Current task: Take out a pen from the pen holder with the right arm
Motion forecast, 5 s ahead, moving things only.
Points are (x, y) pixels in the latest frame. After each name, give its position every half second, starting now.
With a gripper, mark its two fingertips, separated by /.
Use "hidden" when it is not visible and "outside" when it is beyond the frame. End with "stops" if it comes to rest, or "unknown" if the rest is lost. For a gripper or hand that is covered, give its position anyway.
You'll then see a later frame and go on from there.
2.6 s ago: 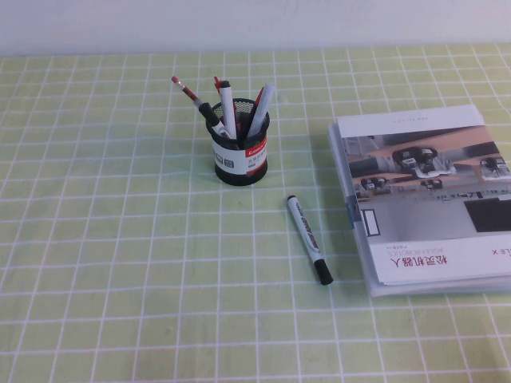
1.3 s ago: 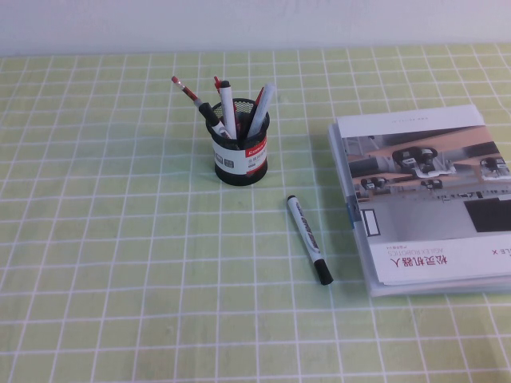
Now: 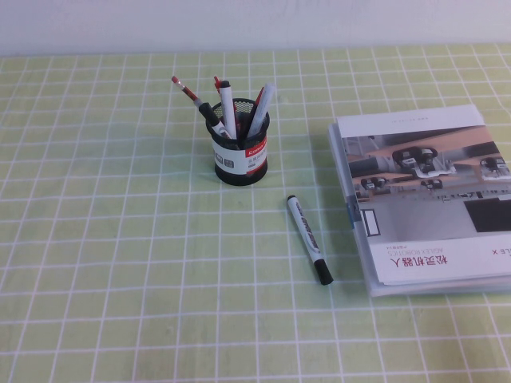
black robot gripper: outside outside outside outside (245, 184)/(279, 164) (224, 158)/(262, 138) (250, 121)/(279, 114) (265, 103)/(288, 105) (262, 99)/(284, 101) (255, 97)/(278, 99) (255, 96)/(275, 99)

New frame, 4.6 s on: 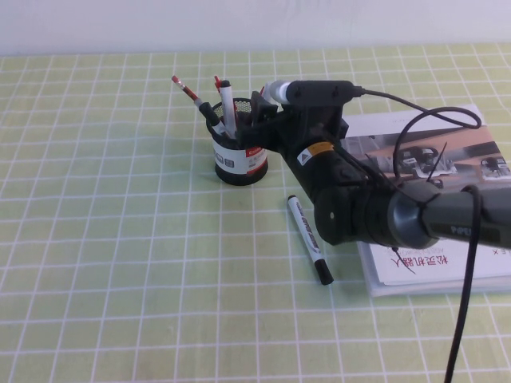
light grey pen: (255, 126) (255, 126) (255, 126) (255, 126) (249, 106) (249, 83) (290, 150) (321, 218) (325, 235) (324, 235) (319, 233)
black robot gripper: (254, 97)/(277, 99) (255, 96)/(275, 99) (257, 96)/(273, 98) (258, 96)/(271, 98) (252, 68)/(264, 70) (241, 31)/(255, 32) (274, 96)/(287, 95) (303, 174)/(315, 171) (305, 198)/(318, 194) (302, 203)/(318, 199) (304, 193)/(329, 189)

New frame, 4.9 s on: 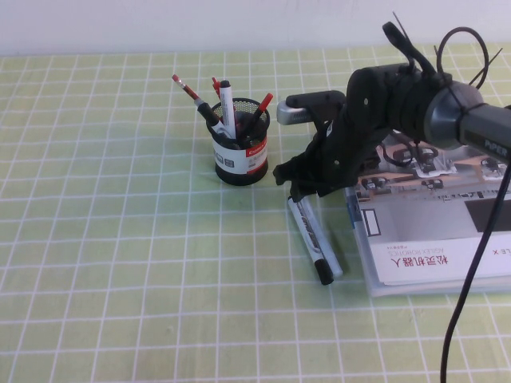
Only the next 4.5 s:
black robot gripper: (295, 199)/(321, 195) (337, 169)/(362, 168) (427, 219)/(454, 217) outside outside outside outside outside outside outside

